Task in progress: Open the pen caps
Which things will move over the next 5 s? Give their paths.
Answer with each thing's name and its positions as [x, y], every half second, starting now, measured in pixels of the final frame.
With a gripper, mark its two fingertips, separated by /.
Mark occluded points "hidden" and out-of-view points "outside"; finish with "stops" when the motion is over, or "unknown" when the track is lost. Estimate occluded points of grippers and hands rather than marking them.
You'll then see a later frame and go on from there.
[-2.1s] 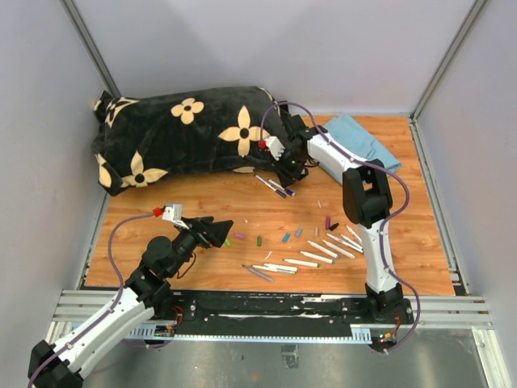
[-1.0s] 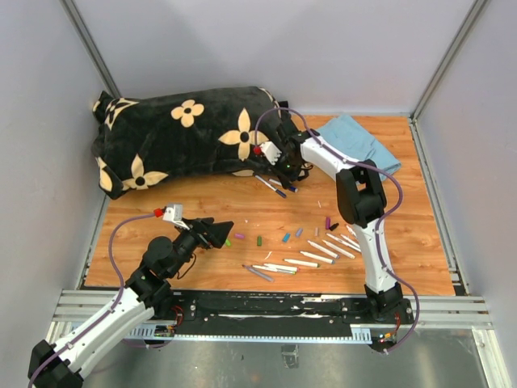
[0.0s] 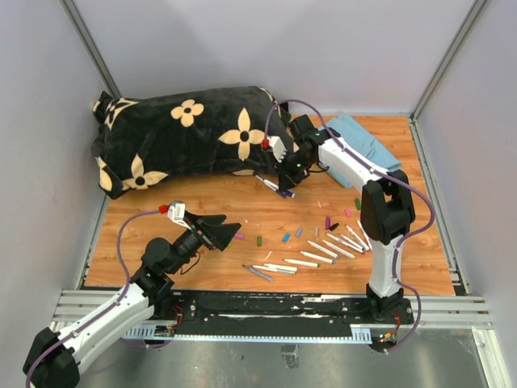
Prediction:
white marker body: [278, 187] [270, 194] [263, 200] [262, 200] [261, 200] [260, 200] [260, 200] [260, 200] [261, 201] [262, 201] [259, 204]
dark blue marker cap: [290, 194] [282, 203] [275, 211] [274, 211] [272, 211] [272, 211] [271, 211] [271, 211] [271, 212] [271, 213] [267, 218]
robot's left gripper: [226, 216]/[239, 223] [231, 214]/[243, 220] [233, 211]/[243, 215] [239, 210]/[246, 211] [239, 208]/[245, 209] [239, 206]/[245, 206] [248, 205]/[253, 203] [254, 204]/[261, 202] [257, 197]/[260, 195] [262, 196]/[263, 195] [258, 199]/[258, 199]
robot's right gripper: [280, 190]/[281, 189] [271, 201]/[271, 200] [266, 204]/[266, 204] [264, 204]/[265, 203] [264, 204]/[264, 204] [264, 204]/[264, 203] [263, 204]/[263, 204] [263, 204]/[263, 204] [262, 205]/[262, 204] [263, 205]/[263, 204] [268, 209]/[269, 198]

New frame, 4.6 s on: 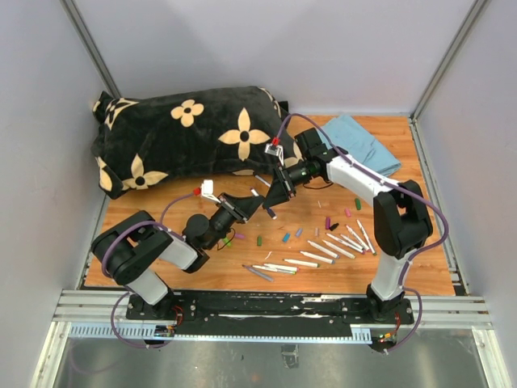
white marker body: [262, 201] [258, 205] [257, 209] [259, 218] [263, 227] [267, 229] [269, 230] hidden hidden [288, 231] [287, 216]
dark blue marker cap: [271, 213] [266, 218] [261, 224] [260, 234] [260, 243] [264, 245] [267, 246] hidden hidden [275, 236] [273, 212]
robot's left gripper: [263, 196]/[263, 196] [257, 199]/[257, 199] [261, 205]/[261, 205] [263, 218]/[263, 219] [267, 226]/[267, 226] [272, 227]/[272, 227] [277, 231]/[277, 231] [278, 232]/[278, 232] [270, 225]/[273, 232] [242, 216]/[248, 231] [231, 206]/[236, 220]
robot's right gripper: [263, 206]/[263, 204] [269, 209]/[270, 198] [279, 206]/[279, 187] [293, 215]/[284, 184] [305, 224]/[289, 193] [301, 222]/[280, 203] [286, 221]/[272, 212] [279, 221]/[276, 219] [292, 224]/[290, 222] [306, 225]/[305, 222] [298, 223]/[298, 220]

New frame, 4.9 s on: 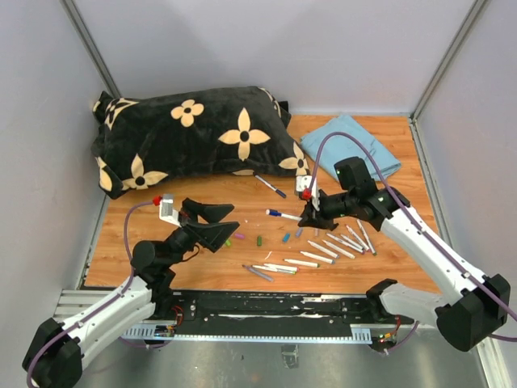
white marker body: [288, 217] [283, 210] [279, 204] [277, 203] [277, 202] [276, 203] [277, 203] [278, 207] [279, 213] [280, 219] [282, 223]
dark blue marker cap: [273, 213] [269, 205] [265, 197] [264, 196] [264, 195] [263, 195] [263, 195] hidden hidden hidden hidden
robot's left gripper: [233, 206]/[238, 221] [233, 204]/[237, 215] [234, 202]/[238, 212] [239, 203]/[245, 211] [251, 193]/[258, 197] [268, 193]/[271, 194] [268, 191]/[271, 192] [272, 192]/[273, 193] [280, 200]/[280, 200] [276, 196]/[276, 196] [233, 157]/[234, 158]
robot's right gripper: [299, 224]/[299, 221] [290, 215]/[290, 212] [288, 216]/[288, 213] [286, 215]/[286, 213] [285, 214]/[286, 212] [285, 215]/[286, 213] [285, 216]/[285, 214] [283, 220]/[285, 212] [281, 220]/[282, 214] [279, 215]/[279, 213] [277, 224]/[277, 223]

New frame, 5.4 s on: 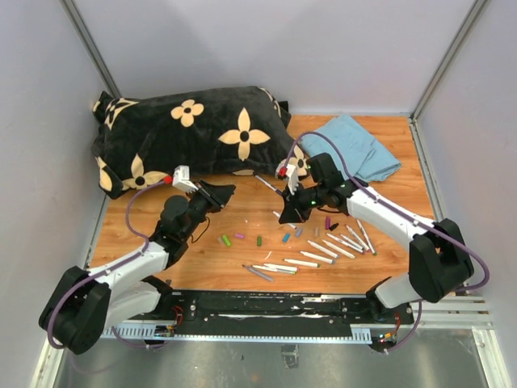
white marker body: [284, 220] [276, 209] [271, 210] stops
slim white pen with navy cap: [271, 187] [271, 187] hidden hidden hidden [271, 187] [271, 187] [273, 189] [280, 196] [289, 196] [290, 196]
robot's left gripper: [231, 186]/[233, 185] [236, 196]/[238, 195] [242, 197]/[244, 195] [241, 197]/[247, 192] [234, 193]/[245, 186] [219, 212]/[236, 207] [217, 212]/[234, 210] [218, 213]/[234, 211] [223, 217]/[238, 217] [227, 216]/[240, 218] [228, 216]/[240, 219]
robot's right gripper: [280, 220]/[280, 219] [272, 210]/[273, 209] [264, 211]/[265, 210] [266, 213]/[269, 209] [267, 198]/[272, 189] [269, 189]/[274, 180] [272, 188]/[276, 182] [272, 194]/[274, 190] [284, 200]/[285, 198] [294, 199]/[295, 198] [294, 200]/[296, 197]

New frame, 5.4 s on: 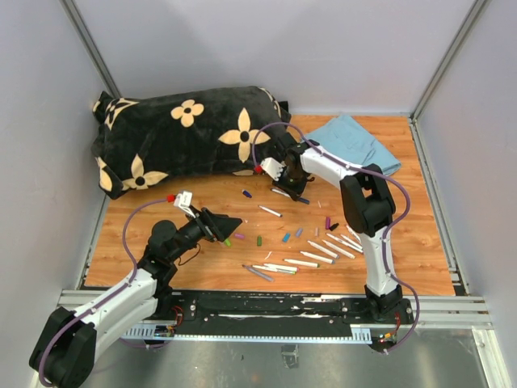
slim white pen with navy cap: [291, 196] [288, 192] [282, 192] [279, 188] [275, 188] [275, 185] [272, 183] [269, 182] [266, 180] stops
robot's left gripper: [228, 217]/[241, 219] [230, 217]/[242, 220] [231, 216]/[242, 220] [233, 215]/[243, 220] [236, 216]/[245, 221] [239, 217]/[249, 223] [246, 217]/[256, 223] [254, 214]/[263, 219] [263, 202]/[272, 204] [271, 189]/[277, 189] [277, 189]/[279, 189]
robot's right gripper: [295, 199]/[296, 197] [291, 195]/[292, 194] [286, 195]/[287, 193] [283, 192]/[283, 190] [279, 192]/[280, 190] [278, 190]/[278, 188] [275, 187]/[275, 186] [270, 188]/[271, 187] [267, 186]/[268, 185] stops

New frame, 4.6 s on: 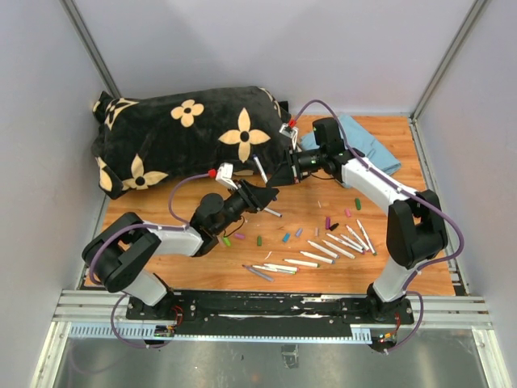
slim white pen with navy cap: [265, 178] [264, 179] [260, 187] [261, 203] [263, 217] [269, 223] [274, 228] [279, 234] hidden hidden [289, 234]
robot's left gripper: [273, 190]/[278, 189] [277, 191]/[278, 191] [270, 200]/[272, 201] [266, 221]/[268, 222] [266, 234]/[267, 235] [269, 240]/[270, 242] [272, 246]/[273, 247] [275, 252]/[276, 253] [276, 255]/[277, 256] [273, 245]/[279, 253] [259, 226]/[268, 242]
robot's right gripper: [267, 184]/[267, 184] [267, 185]/[268, 182] [276, 183]/[278, 175] [296, 191]/[297, 170] [301, 226]/[291, 194] [307, 228]/[289, 197] [308, 229]/[287, 203] [301, 234]/[279, 217] [288, 230]/[282, 226] [289, 229]/[287, 227] [298, 231]/[297, 228]

